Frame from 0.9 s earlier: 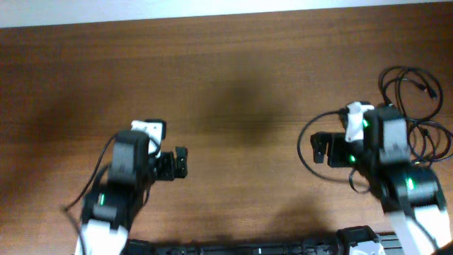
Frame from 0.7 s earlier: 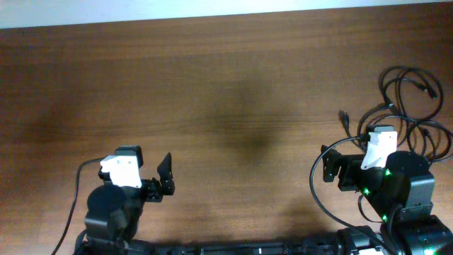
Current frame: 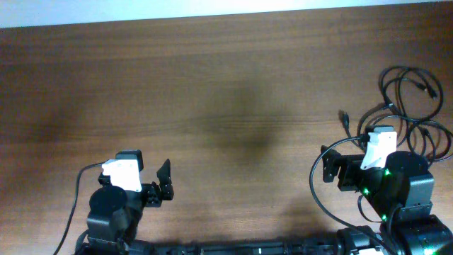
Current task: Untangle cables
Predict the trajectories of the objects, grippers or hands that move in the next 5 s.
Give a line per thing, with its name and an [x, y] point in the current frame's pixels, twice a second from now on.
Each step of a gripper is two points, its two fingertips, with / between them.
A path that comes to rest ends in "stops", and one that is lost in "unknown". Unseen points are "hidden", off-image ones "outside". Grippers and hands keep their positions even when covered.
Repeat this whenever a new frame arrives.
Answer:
robot's left gripper: [130, 161]/[168, 162] [130, 162]/[168, 162] [130, 166]/[169, 166] [131, 166]/[169, 166] [131, 166]/[169, 166] [122, 152]/[159, 150] [130, 149]/[167, 151] stops
robot's right gripper: [323, 148]/[362, 146] [323, 148]/[362, 146] [336, 142]/[377, 139] [317, 140]/[354, 136] stops

